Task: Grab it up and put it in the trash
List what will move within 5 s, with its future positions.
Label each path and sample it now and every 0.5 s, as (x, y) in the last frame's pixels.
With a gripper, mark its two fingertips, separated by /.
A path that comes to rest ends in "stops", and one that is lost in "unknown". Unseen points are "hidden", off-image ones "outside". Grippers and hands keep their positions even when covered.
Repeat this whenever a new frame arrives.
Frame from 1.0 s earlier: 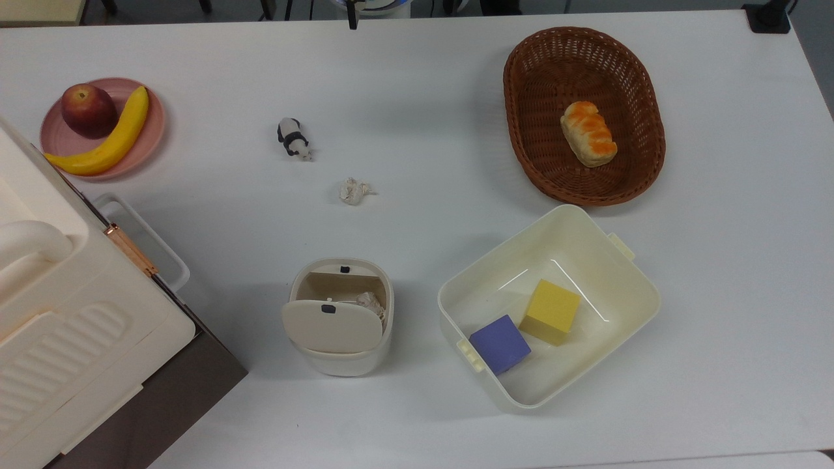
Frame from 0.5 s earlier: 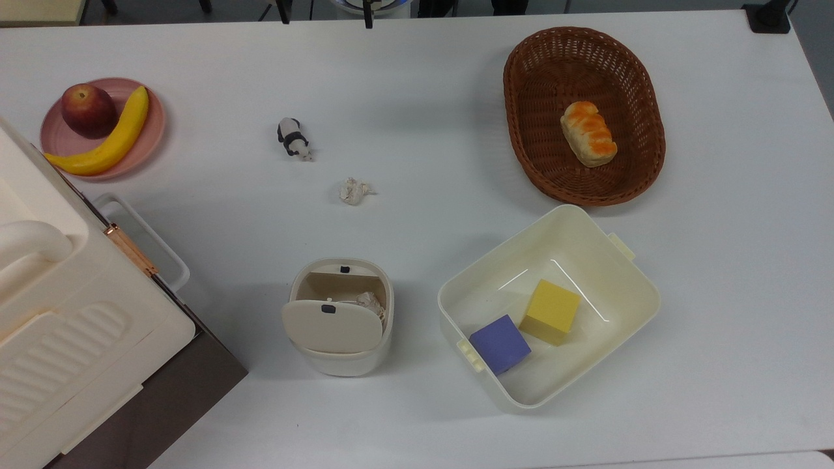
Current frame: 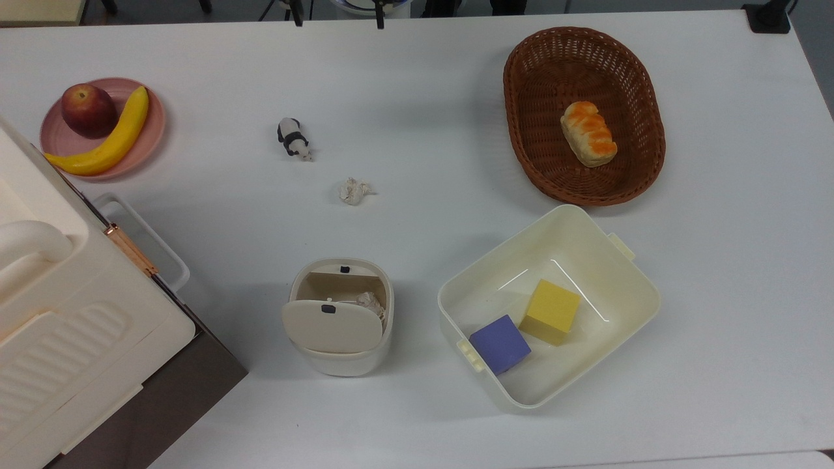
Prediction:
crumpled white paper: (354, 191) (354, 191) (354, 191) (354, 191) (354, 191) (354, 191) (354, 192) (353, 194) (347, 201) (337, 202) (334, 232)
gripper: (304, 22)/(378, 24) (344, 99)/(413, 104) (341, 128)/(405, 135) (332, 154)/(390, 163) (335, 170)/(391, 179) (333, 180)/(387, 189) (328, 183)/(382, 191) (345, 196)/(364, 199) (345, 204)/(355, 206) (334, 205)/(346, 208) (329, 239)/(343, 241)

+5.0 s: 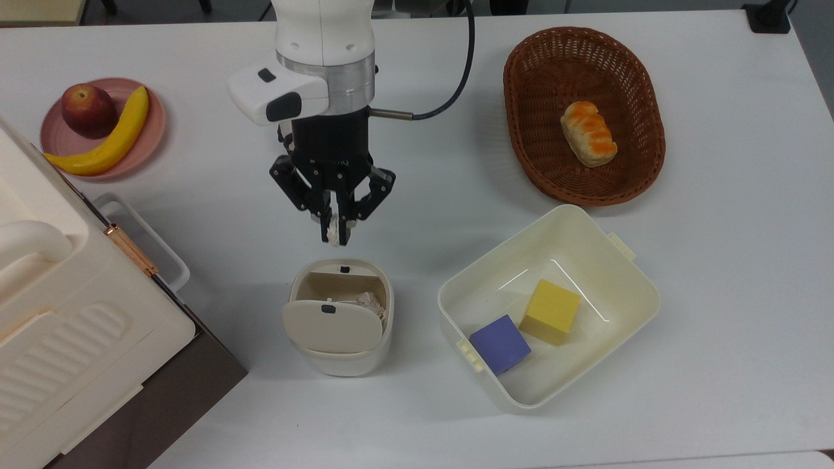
crumpled white paper: (334, 231) (332, 262) (334, 270) (347, 304) stops
gripper: (329, 237)/(343, 239) (329, 269)/(342, 271) (328, 277)/(342, 279) (297, 267)/(360, 276) (290, 262)/(364, 272) (300, 187)/(375, 200) (317, 89)/(393, 102) (312, 59)/(385, 63) (296, 50)/(370, 53) stops

